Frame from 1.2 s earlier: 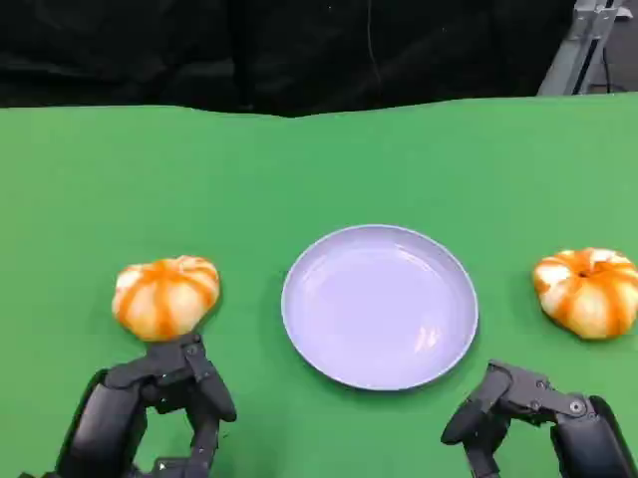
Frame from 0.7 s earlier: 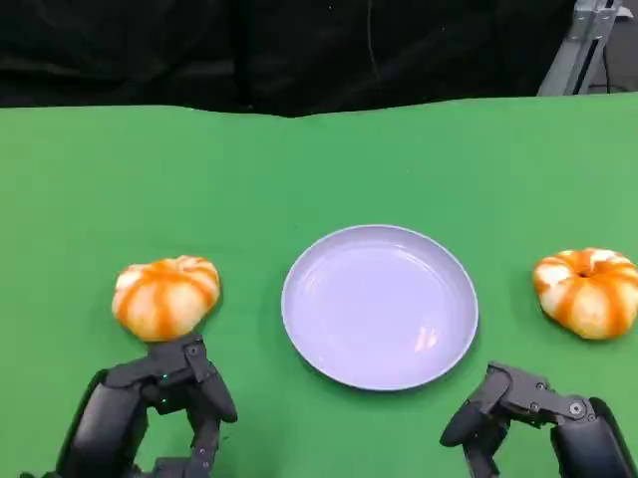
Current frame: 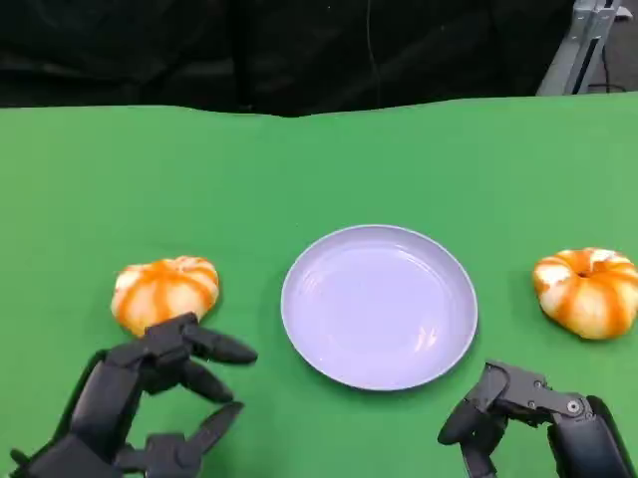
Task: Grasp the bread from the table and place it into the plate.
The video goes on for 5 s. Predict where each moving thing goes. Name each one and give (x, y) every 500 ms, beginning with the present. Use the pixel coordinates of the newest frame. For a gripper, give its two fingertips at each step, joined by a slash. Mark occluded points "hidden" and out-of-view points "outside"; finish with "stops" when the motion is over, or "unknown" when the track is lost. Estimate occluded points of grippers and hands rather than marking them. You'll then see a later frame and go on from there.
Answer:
orange striped ring bread: (166, 298) (166, 298) (166, 298) (169, 296) (191, 271) (258, 241) (339, 256) (380, 279) (392, 296) stops
left gripper: (240, 405)/(255, 356) (219, 388)/(228, 265) (175, 341)/(191, 249) (166, 327)/(185, 267) (195, 297)/(208, 247) (271, 270)/(275, 213) (341, 286)/(357, 227) (370, 307)/(399, 234) (375, 315)/(405, 213) (358, 308)/(379, 194) (302, 323)/(326, 246)

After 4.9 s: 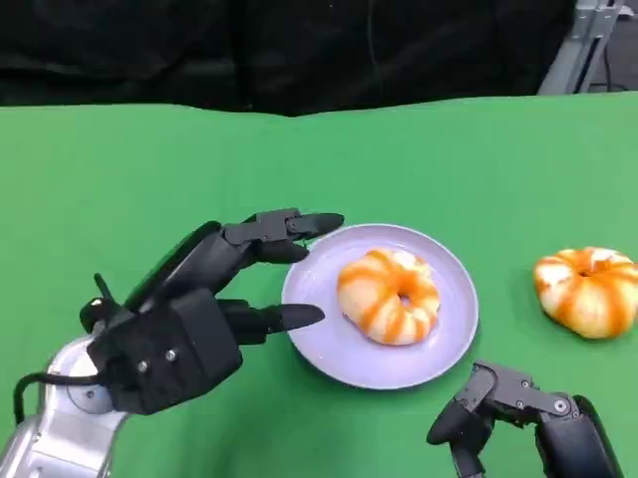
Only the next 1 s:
left gripper: (323, 315)/(343, 219) (218, 356)/(258, 354) (197, 410)/(231, 426)

